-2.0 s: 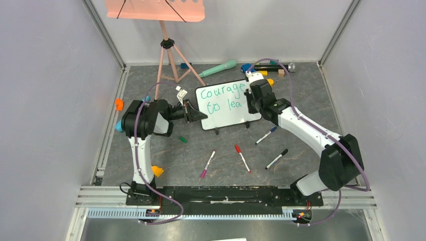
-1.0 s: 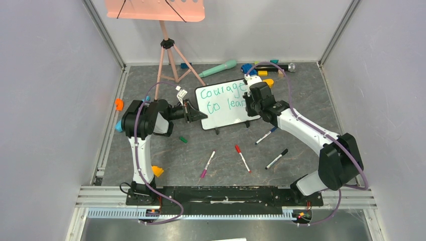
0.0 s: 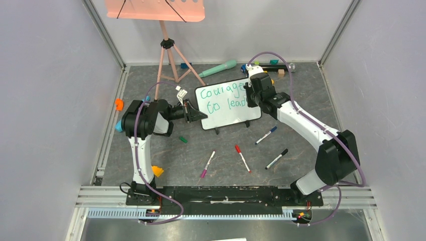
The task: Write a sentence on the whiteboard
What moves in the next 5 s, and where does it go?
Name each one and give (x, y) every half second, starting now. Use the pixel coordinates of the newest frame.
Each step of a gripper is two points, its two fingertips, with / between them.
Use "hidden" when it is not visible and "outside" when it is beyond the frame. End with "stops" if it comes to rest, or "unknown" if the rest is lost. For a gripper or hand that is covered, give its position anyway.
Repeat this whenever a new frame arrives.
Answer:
green whiteboard marker: (251, 98) (251, 106) (252, 114) (244, 120) (237, 120) (233, 119) (240, 116) (232, 118) (228, 118) stops
robot's right gripper: (249, 99)/(250, 98) (252, 109)/(253, 109) (252, 109)/(253, 108) (238, 122)/(239, 121) (234, 122)/(235, 121) (229, 120)/(230, 119) (242, 112)/(243, 111) (230, 117)/(231, 117) (227, 118)/(228, 118) stops

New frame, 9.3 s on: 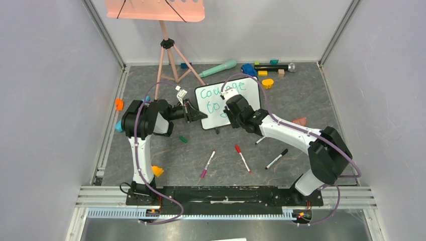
green whiteboard marker: (231, 116) (232, 114) (234, 114) (236, 116) (239, 116) (242, 114) (243, 113) (243, 111) (245, 109) (243, 102) (245, 107)
robot's left gripper: (208, 116)/(208, 116) (208, 116)/(208, 116) (208, 116)/(208, 116) (208, 116)/(208, 116) (208, 116)/(208, 116) (207, 114)/(208, 118) (207, 113)/(208, 120) (197, 114)/(201, 120) (185, 112)/(194, 119) (143, 106)/(156, 95) (155, 145)/(168, 131)
robot's right gripper: (233, 119)/(234, 119) (233, 114)/(234, 114) (235, 113)/(236, 113) (237, 117)/(238, 116) (238, 120)/(239, 119) (237, 111)/(238, 110) (238, 111)/(239, 110) (239, 108)/(240, 107) (242, 105)/(243, 104) (240, 98)/(241, 97) (241, 107)/(242, 107)

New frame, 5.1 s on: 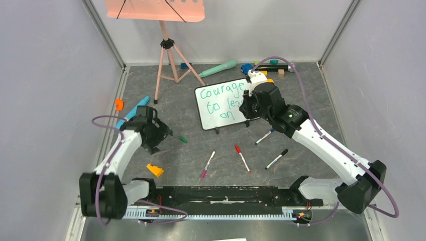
green whiteboard marker: (246, 109) (247, 110) (244, 112) (242, 115) (235, 118) (221, 122) (211, 124) stops
green marker cap: (183, 139) (183, 139) (183, 139) (183, 139) (185, 137) (191, 128) (195, 121) stops
robot's left gripper: (159, 149)/(171, 136) (171, 149)/(181, 137) (175, 147)/(184, 138) (178, 144)/(181, 141) (183, 133)/(183, 133) (192, 123)/(192, 123) (195, 122)/(195, 122) stops
robot's right gripper: (241, 108)/(242, 107) (242, 108)/(243, 108) (243, 108)/(244, 108) (241, 112)/(242, 112) (229, 117)/(230, 117) (213, 126)/(214, 126) (209, 124)/(210, 123) stops

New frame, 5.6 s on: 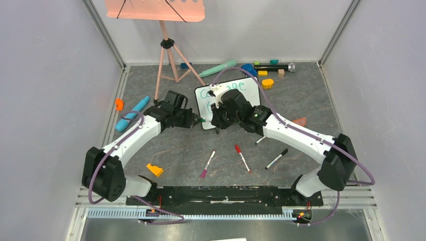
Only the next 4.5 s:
green whiteboard marker: (214, 121) (215, 120) (216, 121) (219, 130) (225, 147) (231, 150) (246, 147) (249, 148) (256, 148) (256, 148)
green marker cap: (202, 120) (203, 119) (205, 119) (209, 129) (218, 148) (224, 153) (237, 146) (249, 138) (256, 138) (256, 138)
robot's left gripper: (201, 120)/(201, 120) (204, 120)/(204, 120) (205, 115)/(205, 115) (211, 130)/(211, 130) (221, 149)/(221, 149) (227, 153)/(227, 151) (211, 153)/(216, 146) (187, 146)/(204, 141) (170, 133)/(188, 134) (151, 125)/(169, 123)
robot's right gripper: (212, 122)/(213, 122) (214, 122)/(215, 122) (212, 118)/(212, 117) (218, 130)/(219, 129) (227, 148)/(228, 148) (230, 152)/(231, 152) (240, 146)/(241, 145) (237, 138)/(254, 136) (270, 124)/(288, 126) (290, 126)/(310, 131)

